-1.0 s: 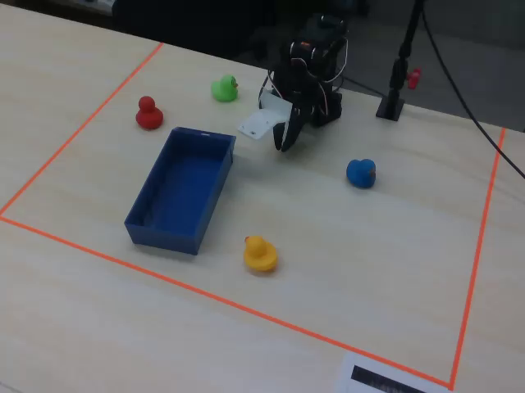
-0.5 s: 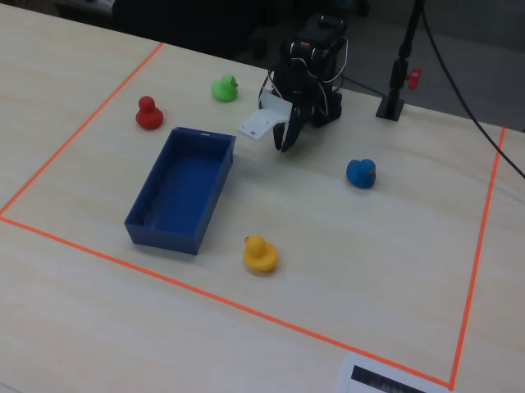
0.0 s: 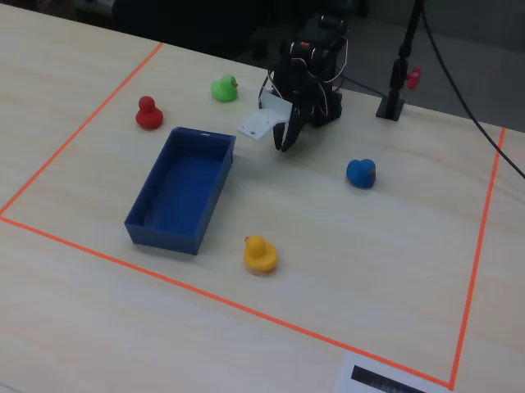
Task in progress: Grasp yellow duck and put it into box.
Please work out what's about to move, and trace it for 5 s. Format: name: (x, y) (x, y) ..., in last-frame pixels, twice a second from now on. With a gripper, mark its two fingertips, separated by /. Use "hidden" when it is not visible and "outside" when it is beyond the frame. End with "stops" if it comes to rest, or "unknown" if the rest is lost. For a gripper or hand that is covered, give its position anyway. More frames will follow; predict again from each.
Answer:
gripper: (281, 152)/(281, 152) (281, 152)/(281, 152) (283, 154)/(283, 154) (269, 155)/(277, 157) (263, 159)/(302, 168) (254, 180)/(292, 187) (245, 212)/(281, 220) (247, 228)/(283, 236) (247, 242)/(282, 250) (235, 247)/(269, 255) (240, 247)/(274, 255)

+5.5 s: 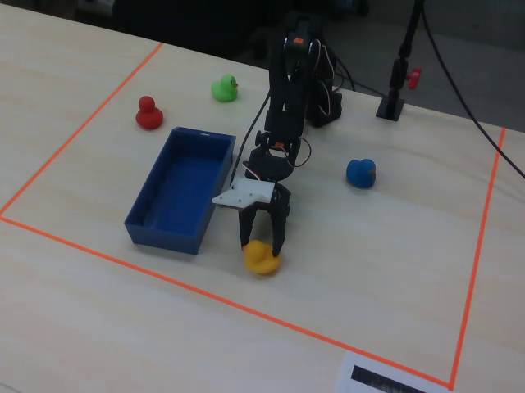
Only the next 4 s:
yellow rubber duck: (261, 258) (246, 248) (190, 168) (174, 151) (176, 162) (179, 175) (179, 180) stops
gripper: (245, 254)/(269, 259) (245, 252)/(249, 253) (172, 155)/(175, 157) (168, 146)/(170, 148) (167, 148)/(182, 163) (203, 133)/(203, 133) (292, 149)/(292, 149) (290, 157)/(290, 157) (290, 156)/(290, 156)

